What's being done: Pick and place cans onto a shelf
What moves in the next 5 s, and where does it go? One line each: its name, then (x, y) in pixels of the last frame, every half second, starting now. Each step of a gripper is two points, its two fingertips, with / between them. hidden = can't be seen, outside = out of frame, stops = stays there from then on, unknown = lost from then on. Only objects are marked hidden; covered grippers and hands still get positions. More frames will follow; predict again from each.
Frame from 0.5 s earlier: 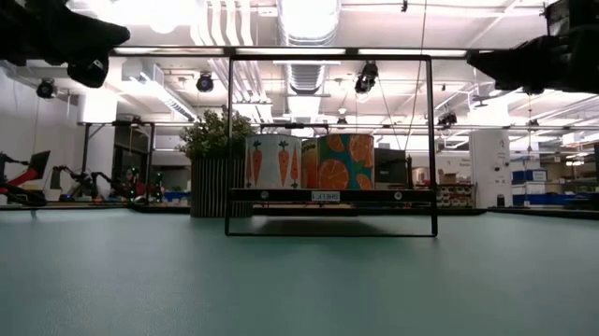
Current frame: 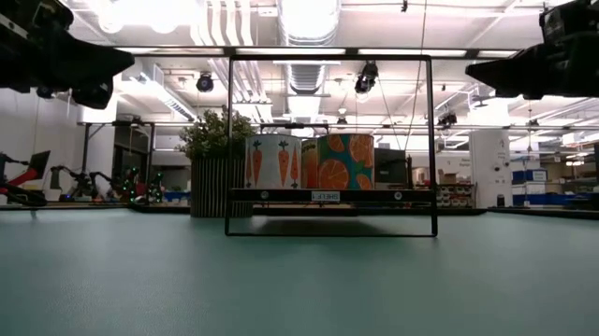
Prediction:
robot's right gripper: (463, 81)/(463, 81) (462, 93)/(462, 93) stops

